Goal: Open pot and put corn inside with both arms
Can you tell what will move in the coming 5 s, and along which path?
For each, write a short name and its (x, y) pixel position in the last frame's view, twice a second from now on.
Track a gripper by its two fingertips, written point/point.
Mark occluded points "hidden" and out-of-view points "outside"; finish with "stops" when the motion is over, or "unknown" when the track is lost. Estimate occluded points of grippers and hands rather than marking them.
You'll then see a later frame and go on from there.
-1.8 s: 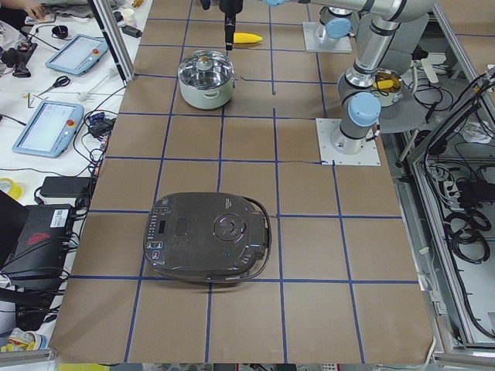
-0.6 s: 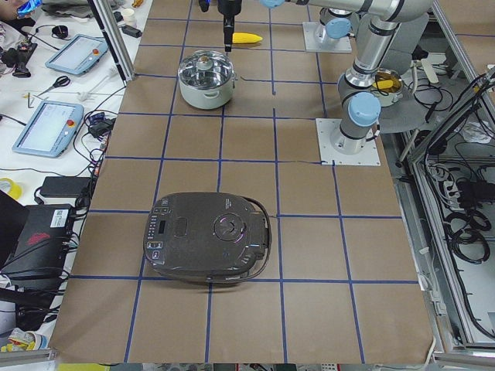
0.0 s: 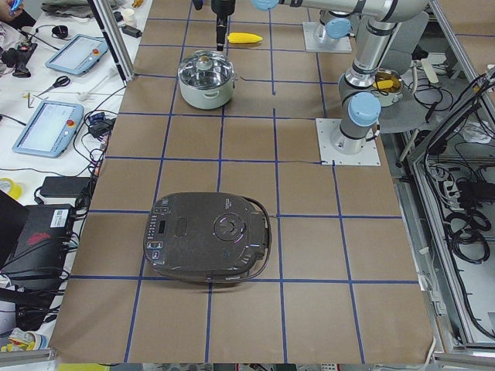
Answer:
glass pot lid: (206, 69) (206, 69) (206, 69) (206, 69) (206, 69) (206, 69) (206, 69) (203, 67) (201, 66) (202, 85) (206, 119)
robot's left gripper: (220, 52)/(221, 37) (212, 50)/(212, 35) (205, 58)/(205, 44) (197, 67)/(198, 53) (198, 71)/(199, 58) (202, 71)/(202, 58) (204, 72)/(204, 61) (205, 70)/(205, 63) (203, 62)/(203, 55) (195, 80)/(197, 72) (201, 125)/(204, 116)

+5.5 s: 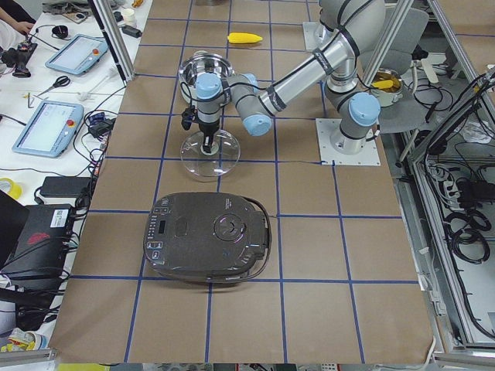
yellow corn cob: (244, 38) (244, 38) (244, 38) (244, 38) (244, 38) (244, 38) (244, 38) (244, 38) (244, 38) (239, 35) (229, 30)
robot's left gripper: (209, 152)/(211, 143) (214, 157)/(215, 147) (214, 158)/(216, 148) (214, 158)/(216, 146) (211, 141)/(214, 127) (216, 93)/(217, 79) (228, 57)/(229, 43) (235, 54)/(237, 40) (234, 56)/(236, 42) (228, 50)/(230, 35) (222, 46)/(223, 31)
robot's right gripper: outside outside outside outside outside (235, 5)/outside (242, 21)/(241, 10) (246, 34)/(245, 23) (244, 44)/(243, 34) (244, 46)/(243, 40) (236, 40)/(236, 36)

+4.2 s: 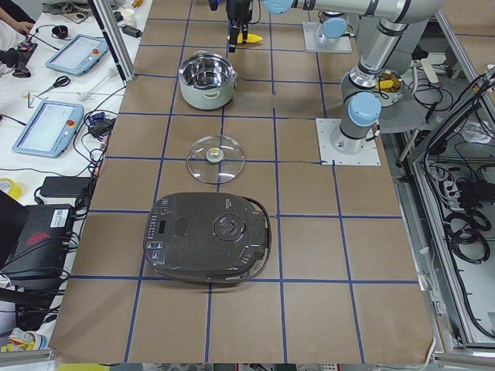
yellow corn cob: (244, 38) (234, 33) (224, 28) (215, 34) (210, 51) (210, 64) (209, 75) (208, 79) (207, 82) stops
robot's left gripper: (232, 54)/(233, 40) (225, 47)/(226, 32) (224, 48)/(225, 33) stops
robot's right gripper: (244, 46)/(243, 37) (242, 44)/(242, 40) (228, 36)/(228, 32) (211, 39)/(211, 35) (210, 63)/(210, 60) (211, 79)/(211, 75) (208, 82)/(208, 78) (206, 72)/(207, 62) (226, 32)/(226, 21) outside outside

